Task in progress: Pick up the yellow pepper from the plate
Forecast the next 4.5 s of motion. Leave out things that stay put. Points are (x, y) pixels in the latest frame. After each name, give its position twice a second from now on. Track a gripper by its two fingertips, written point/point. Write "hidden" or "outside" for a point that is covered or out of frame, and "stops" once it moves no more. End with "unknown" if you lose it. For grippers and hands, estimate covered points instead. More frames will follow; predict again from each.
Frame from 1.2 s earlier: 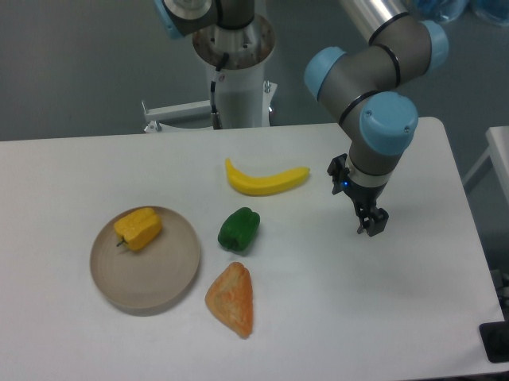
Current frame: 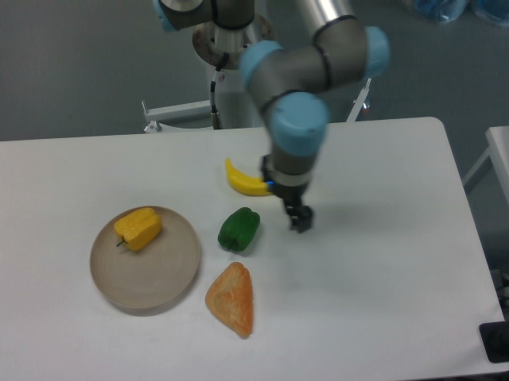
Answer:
yellow bell pepper: (138, 228) (138, 228) (138, 228) (138, 228) (139, 229) (144, 230) (163, 223) (248, 205) (317, 203) (346, 211)
gripper: (296, 225)/(274, 190) (207, 219)/(184, 185) (155, 223)/(128, 195) (146, 239)/(118, 213) (147, 241)/(120, 216) (145, 235)/(136, 227) (164, 224)/(154, 217) (255, 204)/(248, 198) (334, 199)/(328, 192) (353, 223)/(347, 215)

